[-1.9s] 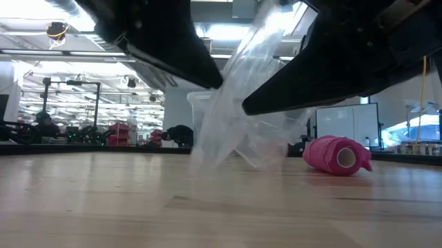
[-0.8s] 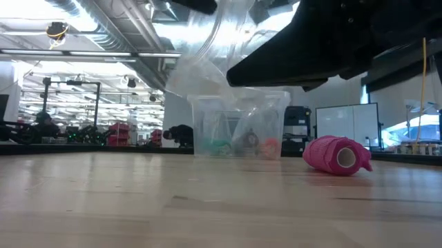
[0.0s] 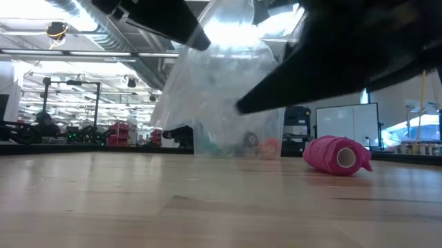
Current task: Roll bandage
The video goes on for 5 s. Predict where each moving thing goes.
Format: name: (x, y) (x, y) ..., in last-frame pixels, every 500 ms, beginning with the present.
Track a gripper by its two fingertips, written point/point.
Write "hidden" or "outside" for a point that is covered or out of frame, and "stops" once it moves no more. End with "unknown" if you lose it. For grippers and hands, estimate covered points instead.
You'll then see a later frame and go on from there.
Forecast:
clear plastic zip bag: (218, 81) (224, 86) (209, 80) (193, 74) (194, 84) (200, 98) (206, 104) (197, 104) (162, 104) (132, 108) (128, 127)
robot's left gripper: (208, 45)/(208, 45) (207, 51)/(207, 51) (205, 19)/(205, 19) (200, 18)/(200, 18) (193, 67)/(193, 67) (200, 69)/(200, 69) (208, 69)/(208, 69) (212, 76)/(212, 76) (219, 55)/(219, 55) (213, 51)/(213, 51) (183, 61)/(183, 61)
robot's right gripper: (241, 104)/(240, 107) outside (253, 57)/(240, 51) (222, 129)/(218, 107) (246, 109)/(239, 86) (305, 57)/(287, 41) (236, 8)/outside (221, 79)/(209, 49) (235, 116)/(223, 87) (183, 107)/(189, 98) (185, 143)/(197, 133)

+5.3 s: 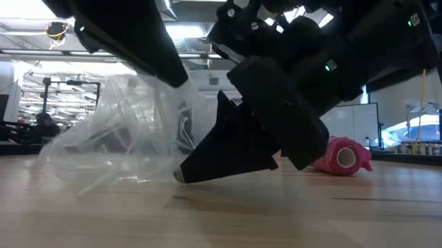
clear plastic zip bag: (131, 134) (131, 128) (143, 125) (156, 123) (168, 121) (177, 121) (198, 114) (197, 93) (171, 67) (165, 74) (179, 46)
pink bandage roll: (336, 156) (336, 156) (331, 155) (325, 155) (320, 155) (327, 118) (330, 54) (283, 73) (253, 75) (232, 72) (233, 26)
robot's left gripper: (179, 75)/(179, 75) (193, 90)/(193, 90) (195, 94)/(195, 94) (195, 94)/(195, 94) (203, 88)/(203, 88) (207, 91)/(207, 91) (236, 88)/(237, 88) (247, 53)/(247, 53) (261, 35)/(261, 35) (264, 37)/(264, 37) outside
robot's right gripper: (183, 182)/(198, 170) (185, 156)/(199, 149) (270, 52)/(266, 70) (316, 107)/(337, 112) (311, 159)/(338, 168) (348, 162)/(351, 162) (329, 66)/(324, 74) (311, 135)/(310, 134) (270, 105)/(272, 114) (225, 64)/(236, 95) outside/(259, 27)

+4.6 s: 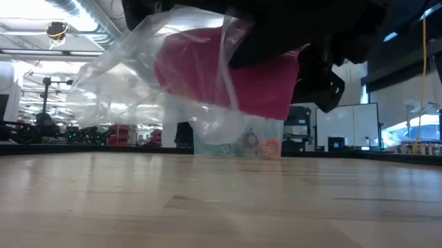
clear plastic zip bag: (162, 79) (185, 34) (189, 6) (173, 0) (197, 0) (205, 0) (206, 0) (201, 9) (200, 25) (216, 46) (232, 67)
pink bandage roll: (228, 71) (235, 10) (212, 2) (199, 0) (212, 0) (214, 0) (210, 0) (211, 9) (222, 25) (235, 45) (248, 65)
robot's left gripper: (266, 34)/(266, 34) outside outside outside outside outside outside outside outside outside outside
robot's right gripper: (226, 57)/(239, 99) outside/(259, 0) outside outside outside/(318, 24) outside outside outside (291, 5)/(291, 7) (290, 21)/(289, 23) (292, 26)/(291, 27)

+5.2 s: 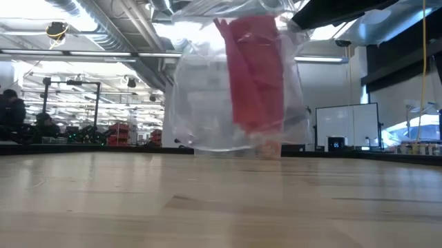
clear plastic zip bag: (238, 76) (233, 72) (227, 70) (231, 74) (236, 78) (240, 81) (240, 81) (240, 81) (240, 81) (239, 80) (236, 79)
pink bandage roll: (253, 73) (248, 72) (242, 72) (244, 77) (247, 81) (249, 85) (248, 85) (248, 84) (247, 83) stops
robot's left gripper: outside (162, 31)/(162, 25) (189, 33)/(189, 30) (152, 2)/outside outside outside outside (290, 4)/outside (283, 9)/outside (286, 4)/outside (286, 7)/outside

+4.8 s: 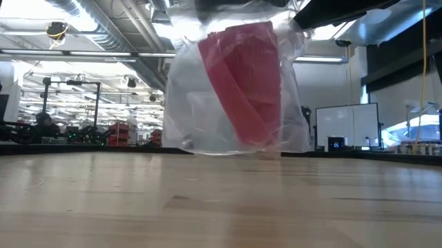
clear plastic zip bag: (236, 79) (235, 79) (238, 79) (257, 90) (259, 94) (253, 89) (252, 87) (249, 84) (247, 86) (246, 88) (245, 90)
pink bandage roll: (245, 81) (243, 82) (246, 83) (259, 94) (263, 96) (258, 90) (255, 88) (252, 85) (248, 91) (244, 100) (241, 106)
robot's left gripper: (286, 6)/outside outside outside (277, 30)/(286, 8) (276, 35)/(284, 17) (276, 36)/(282, 19) (271, 30)/(271, 30) (274, 14)/(274, 13) (275, 12)/(275, 11) outside (298, 6)/outside
robot's right gripper: (294, 27)/(292, 28) (294, 26)/(293, 28) (296, 25)/(295, 27) (297, 25)/(295, 27) (299, 24)/(297, 26) (293, 11)/(290, 13) outside/(340, 0) outside/(312, 5) (297, 3)/(296, 4) (292, 18)/(292, 19) (289, 23)/(289, 23)

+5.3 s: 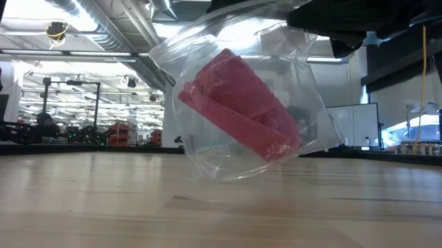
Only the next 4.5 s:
clear plastic zip bag: (245, 90) (244, 91) (282, 96) (295, 89) (271, 79) (262, 110) (259, 138) (258, 143) stops
pink bandage roll: (242, 106) (241, 107) (276, 107) (297, 94) (266, 83) (258, 120) (256, 147) (254, 151) stops
robot's left gripper: (295, 19)/outside (297, 14)/(298, 12) (276, 27)/(277, 24) (222, 63)/(222, 61) (167, 71)/(165, 66) outside (187, 49)/(189, 46) (191, 63)/(193, 60) (184, 96)/(189, 92) (194, 104)/(198, 98)
robot's right gripper: (289, 23)/(289, 23) (289, 23)/(289, 23) (295, 11)/(295, 11) outside outside (289, 51)/(289, 51) (278, 89)/(278, 92) (289, 63)/(291, 63) (287, 91)/(295, 103) (280, 90)/(287, 104)

